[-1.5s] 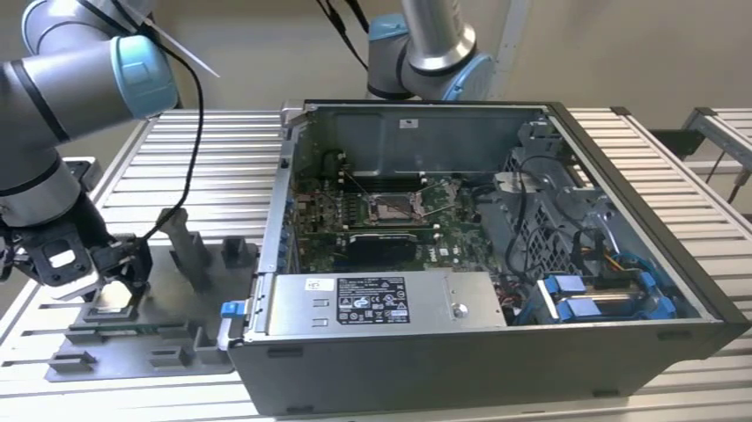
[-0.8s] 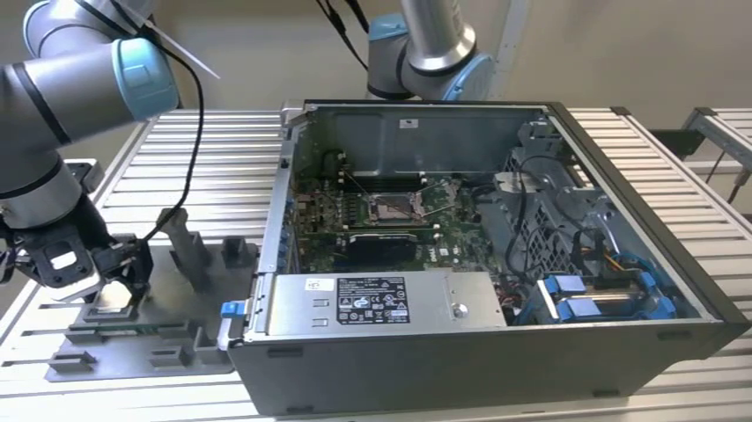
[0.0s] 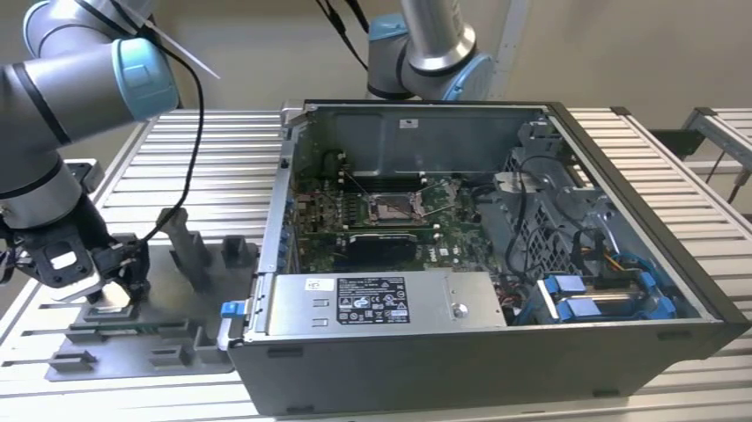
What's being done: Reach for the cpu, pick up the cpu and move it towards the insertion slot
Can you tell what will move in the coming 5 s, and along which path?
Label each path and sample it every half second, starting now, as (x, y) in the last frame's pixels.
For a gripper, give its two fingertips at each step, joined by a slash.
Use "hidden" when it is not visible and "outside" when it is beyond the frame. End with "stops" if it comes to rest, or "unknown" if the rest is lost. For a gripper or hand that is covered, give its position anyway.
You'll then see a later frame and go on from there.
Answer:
silver square CPU: (113, 299) (112, 297) (110, 295) (109, 292) (106, 289) (102, 285) (100, 282) (98, 279) (96, 277) stops
gripper: (113, 294)/(113, 294) (113, 294)/(113, 294) (112, 293)/(112, 293) (110, 290)/(110, 290) (108, 287)/(108, 287) (105, 283)/(105, 283) (104, 281)/(104, 281) (102, 279)/(102, 279) (100, 276)/(100, 276) stops

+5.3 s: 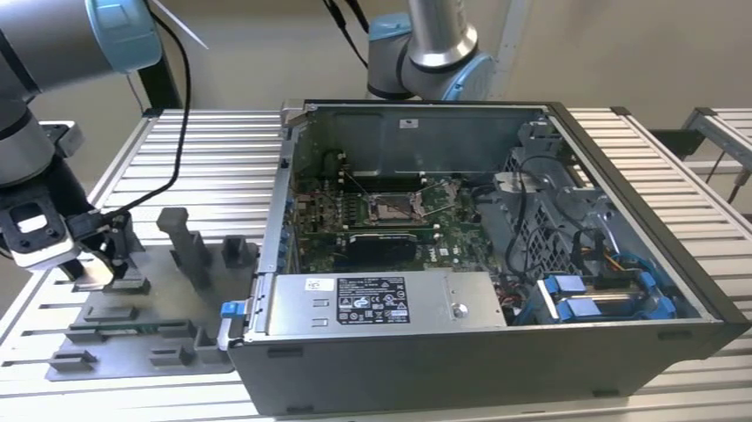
silver square CPU: (93, 274) (92, 273) (91, 271) (89, 269) (88, 267) (86, 264) (84, 262) (82, 259) (80, 257) (78, 255) (76, 252)
gripper: (97, 272)/(97, 272) (97, 272)/(97, 272) (96, 270)/(96, 270) (95, 269)/(95, 269) (94, 267)/(94, 267) (92, 265)/(92, 265) (90, 263)/(90, 263) (89, 260)/(89, 260) (87, 258)/(87, 258) (85, 255)/(85, 255) (83, 252)/(83, 252)

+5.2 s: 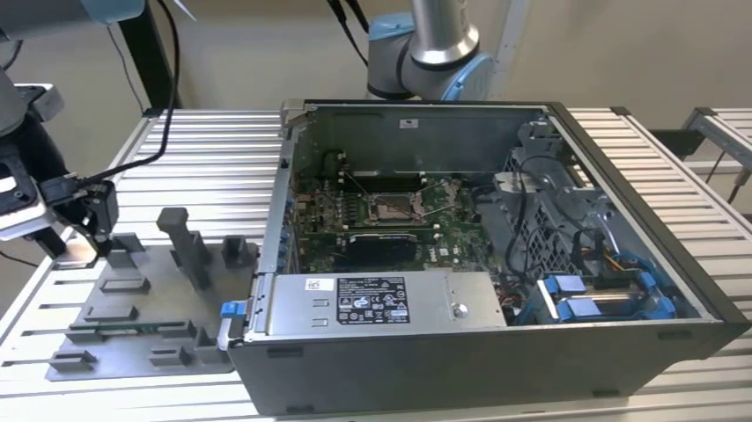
silver square CPU: (75, 251) (73, 248) (71, 245) (69, 243) (67, 241) (65, 238) (62, 235) (60, 232) (57, 230) stops
gripper: (82, 251)/(82, 251) (80, 249)/(80, 249) (78, 246)/(78, 246) (76, 244)/(76, 244) (75, 241)/(75, 241) (73, 239)/(73, 239) (70, 235)/(70, 235) (68, 233)/(68, 233) (67, 230)/(67, 230) stops

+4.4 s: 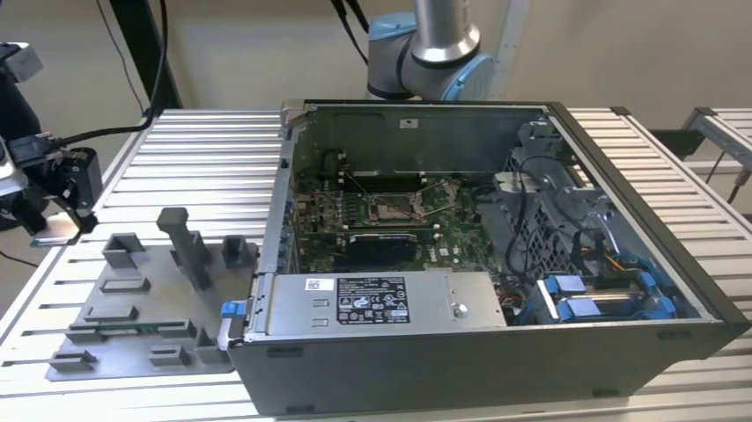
silver square CPU: (55, 229) (54, 226) (52, 224) (50, 222) (48, 219) (46, 217) (42, 212) (37, 206) (33, 200) (27, 192) (19, 183)
gripper: (65, 228)/(65, 228) (64, 226)/(64, 226) (62, 224)/(62, 224) (60, 222)/(60, 222) (59, 219)/(59, 219) (57, 217)/(57, 217) (55, 214)/(55, 214) (51, 208)/(51, 208) (47, 203)/(47, 203) (40, 195)/(40, 195) (33, 185)/(33, 185)

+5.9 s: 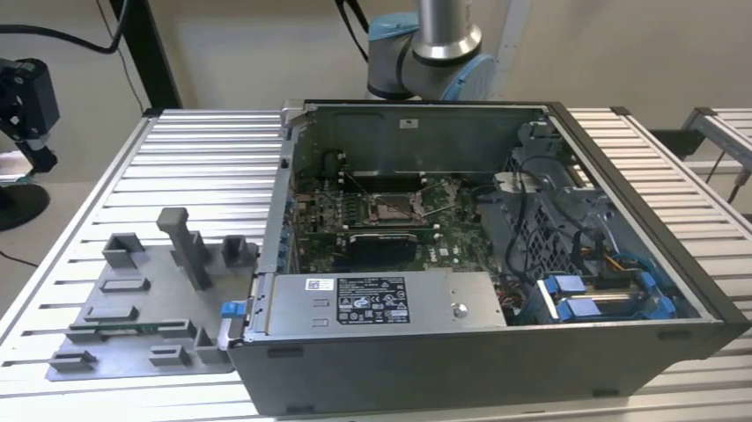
silver square CPU: (6, 165) (3, 162) (1, 158) (0, 154) (0, 149) (0, 145) (0, 143) (0, 141) (0, 138) stops
gripper: (23, 171)/(23, 171) (20, 166)/(20, 166) (17, 162)/(17, 162) (13, 158)/(13, 158) (10, 154)/(10, 154) (7, 150)/(7, 150) (5, 146)/(5, 146) (3, 143)/(3, 143) (3, 143)/(3, 143) (9, 143)/(9, 143) (21, 144)/(21, 144)

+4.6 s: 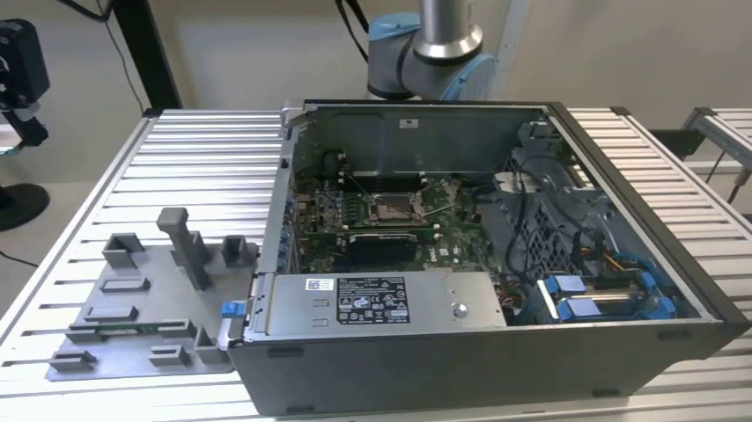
silver square CPU: (0, 138) (8, 138) (22, 138) (34, 138) (45, 138) (56, 138) (67, 138) (77, 138) (88, 138) (98, 138) (107, 138)
gripper: (11, 144)/(11, 144) (24, 144)/(24, 144) (36, 144)/(36, 144) (47, 144)/(47, 144) (60, 144)/(60, 144) (72, 144)/(72, 144) (83, 144)/(83, 144) (93, 144)/(93, 144) (104, 145)/(104, 145) (115, 145)/(115, 145) (125, 145)/(125, 145)

